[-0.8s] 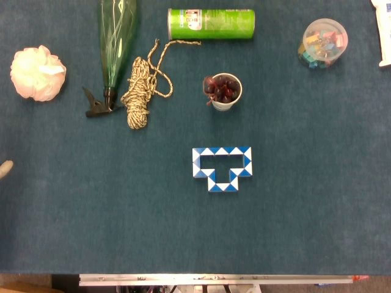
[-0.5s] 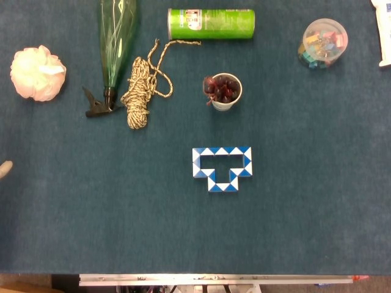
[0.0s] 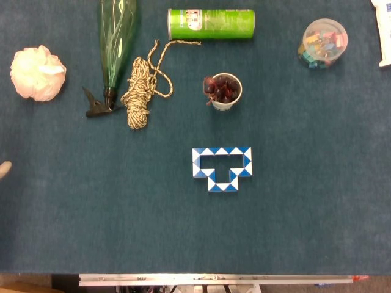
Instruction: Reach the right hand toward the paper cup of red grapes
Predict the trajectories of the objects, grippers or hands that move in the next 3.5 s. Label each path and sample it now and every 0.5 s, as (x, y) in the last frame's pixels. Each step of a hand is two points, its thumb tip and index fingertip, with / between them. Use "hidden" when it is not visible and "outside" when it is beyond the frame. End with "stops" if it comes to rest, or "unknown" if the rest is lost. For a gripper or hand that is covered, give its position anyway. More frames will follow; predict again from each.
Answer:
right robot hand: outside outside outside outside (390, 93)/(387, 48) (366, 86)/(347, 43) (333, 89)/(301, 52) (314, 101)/(277, 70)

